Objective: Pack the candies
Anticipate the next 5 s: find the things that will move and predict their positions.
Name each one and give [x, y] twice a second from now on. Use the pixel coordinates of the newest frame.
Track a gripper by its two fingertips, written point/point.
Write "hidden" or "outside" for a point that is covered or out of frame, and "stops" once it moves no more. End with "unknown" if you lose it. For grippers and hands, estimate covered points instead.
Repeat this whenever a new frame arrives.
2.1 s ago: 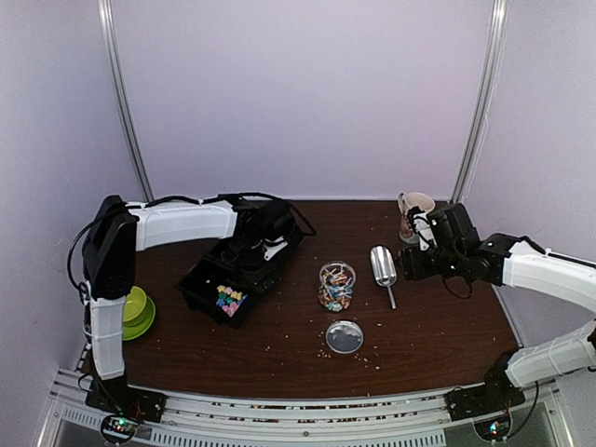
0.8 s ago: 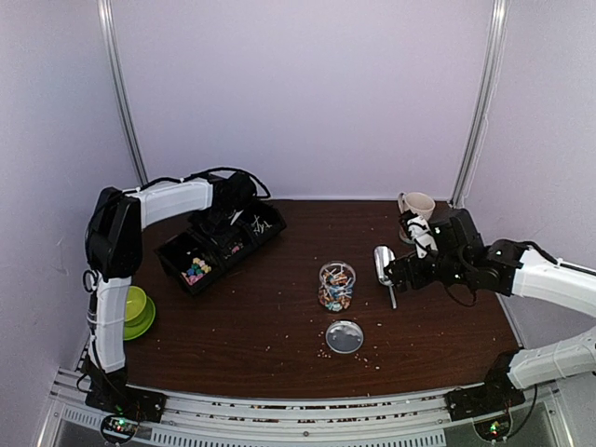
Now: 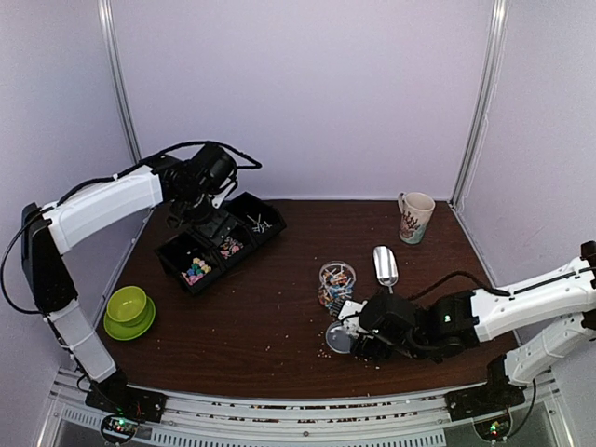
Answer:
robot's left gripper: [193, 214]/[224, 236] [182, 248]/[212, 270] [184, 248]/[215, 270] [185, 247]/[216, 269] [185, 247]/[216, 269] [185, 247]/[216, 269] [185, 246]/[216, 268] [185, 246]/[216, 268] [184, 245]/[215, 267] [192, 236]/[220, 261] [226, 253]/[237, 292]
robot's right gripper: [352, 339]/[370, 303] [346, 357]/[353, 327] [343, 360]/[348, 333] [343, 360]/[346, 336] [342, 361]/[344, 340] [343, 355]/[344, 343] [345, 356]/[345, 350] [342, 353]/[343, 342] [341, 354]/[341, 354] [330, 353]/[330, 353] [307, 362]/[307, 362]

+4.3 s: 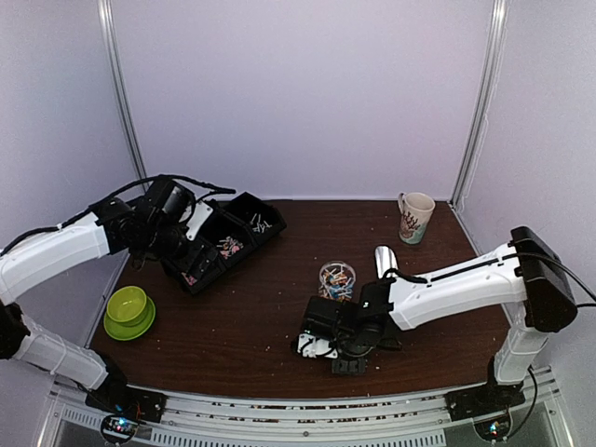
round metal lid: hidden hidden hidden [287, 345] [285, 352] [286, 351] [286, 353] [287, 354] [291, 352] [291, 344] [273, 341]
robot's left gripper: [186, 242]/[216, 265] [215, 245]/[233, 280] [242, 268]/[242, 315] [267, 297]/[254, 347] [274, 316]/[259, 355] [275, 329]/[263, 356] [275, 337]/[268, 354] [272, 344]/[269, 351] [276, 342]/[272, 350] [289, 331]/[287, 339] [297, 327]/[297, 332]
robot's right gripper: [339, 358]/[339, 358] [315, 356]/[315, 356] [302, 362]/[302, 361] [298, 360]/[298, 360] [295, 366]/[295, 366] [295, 361]/[295, 361] [296, 363]/[295, 362] [297, 364]/[296, 362] [308, 359]/[296, 327] [329, 299]/[341, 269] [344, 286]/[367, 261]

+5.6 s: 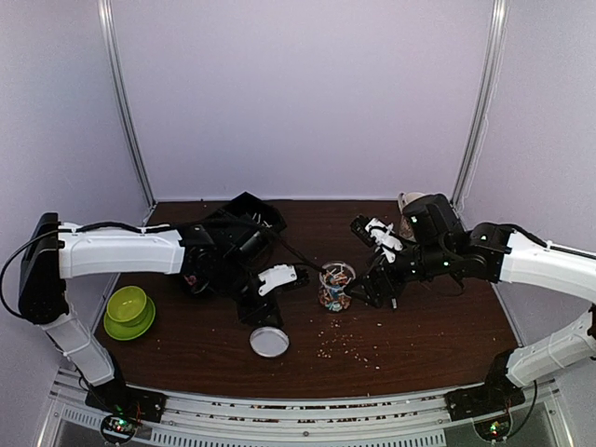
round metal lid: [269, 342] [269, 344] hidden hidden hidden hidden [299, 347] [299, 349] [299, 352] [300, 356] [301, 358]
robot's left gripper: [278, 314]/[281, 326] [277, 338]/[280, 351] [275, 357]/[278, 369] [277, 360]/[277, 363] [279, 359]/[279, 360] [287, 348]/[287, 349] [292, 355]/[292, 355] [294, 358]/[294, 359] stops
robot's right gripper: [345, 292]/[366, 265] [344, 293]/[366, 266] [343, 297]/[365, 270] [344, 298]/[366, 271] [348, 298]/[366, 264] [352, 334]/[350, 280] [333, 371]/[315, 325] [322, 363]/[313, 341] [318, 356]/[313, 343] [317, 357]/[313, 347] [318, 358]/[315, 351]

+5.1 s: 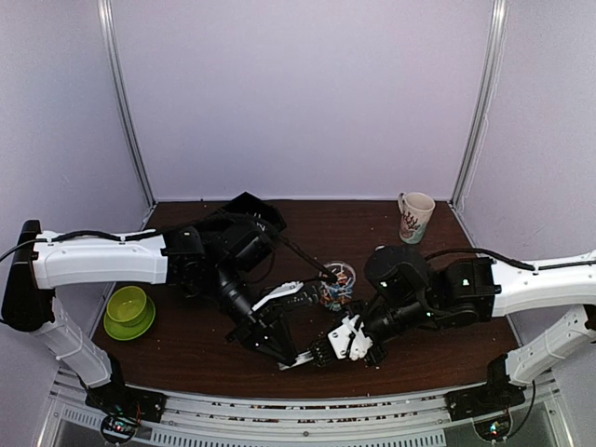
round metal lid: [301, 359] [299, 360] [308, 363] [315, 386] stops
clear jar of candies: [336, 286] [336, 286] [336, 286] [336, 286] [336, 286] [336, 286] [336, 286] [336, 287] [319, 290] [296, 294] [291, 294]
robot's left gripper: [294, 360]/[292, 363] [287, 320]/[280, 343] [244, 258]/[252, 289] [233, 255]/[248, 291] [233, 255]/[249, 291] [209, 238]/[237, 268] [199, 232]/[230, 260] [193, 228]/[225, 254] stops
robot's right gripper: [318, 359]/[315, 352] [316, 361]/[313, 355] [320, 338]/[318, 330] [328, 342]/[328, 333] [329, 381]/[324, 337] [333, 288]/[359, 257] [350, 246]/[381, 240] [336, 263]/[359, 260] [318, 280]/[340, 276] [285, 287]/[308, 280] [305, 324]/[323, 289]

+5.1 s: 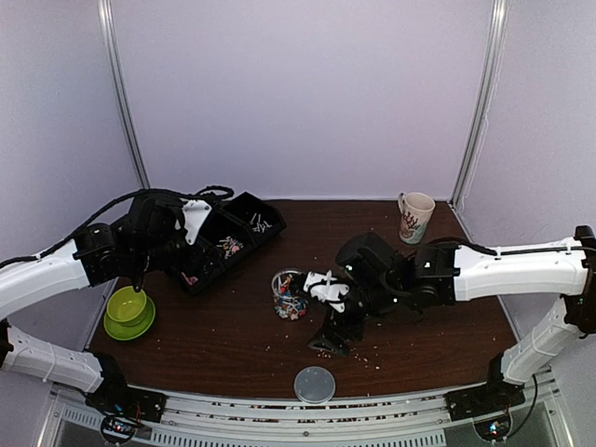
round metal lid: [315, 386] [315, 386] [315, 386] [315, 386] [315, 386] [315, 386] [316, 384] [317, 383] [325, 343] [333, 312] [340, 300]
robot's left gripper: [191, 228]/[224, 254] [191, 228]/[224, 254] [191, 228]/[224, 254] [191, 228]/[224, 254] [191, 228]/[224, 254] [191, 228]/[224, 254] [191, 228]/[224, 254] [191, 229]/[225, 255] [197, 234]/[229, 260] [215, 265]/[246, 283] [251, 279]/[274, 305]
robot's right gripper: [309, 343]/[322, 303] [324, 398]/[315, 355] [319, 404]/[307, 363] [321, 408]/[310, 368] [319, 407]/[309, 368] [316, 405]/[307, 365] [317, 403]/[309, 364] [317, 400]/[311, 364] [322, 369]/[320, 331] [331, 328]/[336, 290] [334, 315]/[343, 276]

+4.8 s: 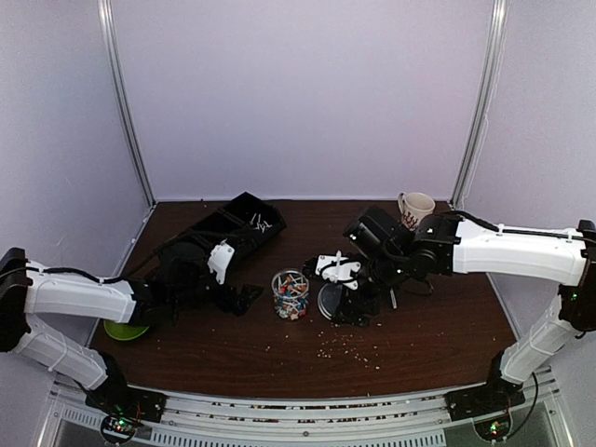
round metal lid: [337, 302] [343, 297] [349, 322] [350, 328] stops
clear jar of candies: [291, 294] [291, 294] [296, 294] [309, 293] [316, 292] stops
robot's left gripper: [234, 268]/[262, 289] [270, 286]/[286, 316] [284, 277]/[299, 305] [302, 277]/[313, 302] [302, 288]/[314, 316] stops
robot's right gripper: [333, 320]/[341, 282] [338, 308]/[348, 268] [342, 306]/[353, 264] [351, 307]/[366, 267] [354, 311]/[374, 277] [348, 321]/[369, 290] [345, 329]/[368, 301] [342, 330]/[365, 303] [337, 336]/[360, 308] [334, 336]/[357, 308] [333, 333]/[357, 307]

